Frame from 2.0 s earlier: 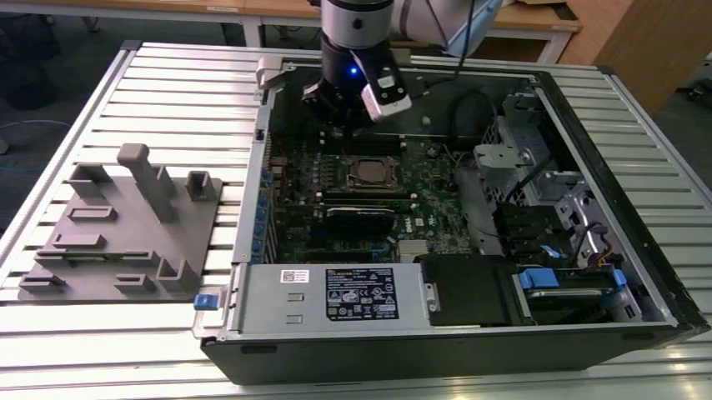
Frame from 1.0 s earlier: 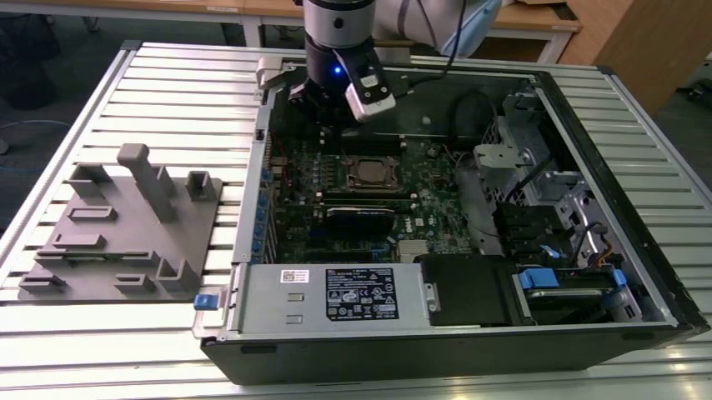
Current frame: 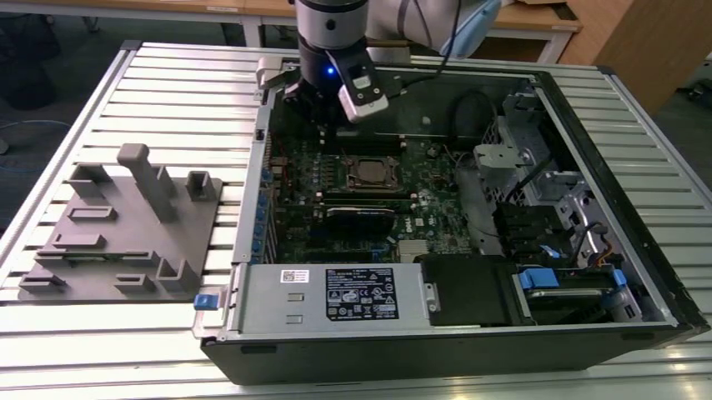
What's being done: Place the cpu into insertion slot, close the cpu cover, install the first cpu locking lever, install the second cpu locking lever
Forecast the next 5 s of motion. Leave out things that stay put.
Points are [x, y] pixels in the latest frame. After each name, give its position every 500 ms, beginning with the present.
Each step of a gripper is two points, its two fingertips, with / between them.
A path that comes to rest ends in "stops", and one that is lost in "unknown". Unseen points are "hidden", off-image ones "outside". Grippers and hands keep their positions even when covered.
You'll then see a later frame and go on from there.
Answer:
gripper: [333, 150]/[333, 150] [331, 149]/[331, 149] [330, 150]/[330, 150] [328, 149]/[328, 149] [328, 145]/[328, 145] [327, 145]/[327, 145] [325, 142]/[325, 142] [324, 138]/[324, 138] [324, 139]/[324, 139] [325, 140]/[325, 140] [331, 140]/[330, 140]

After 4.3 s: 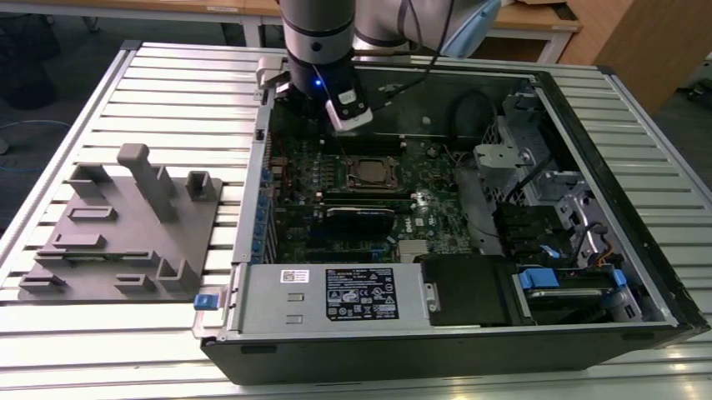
metal CPU locking lever: [339, 146] [342, 144] [345, 143] [348, 141] [358, 144] [367, 147] stops
gripper: [324, 140]/[324, 140] [328, 140]/[328, 140] [335, 140]/[335, 140] [344, 140]/[344, 140] [352, 140]/[352, 140] [353, 140]/[353, 140] [353, 143]/[353, 143] [354, 145]/[354, 145] [358, 145]/[358, 145] stops

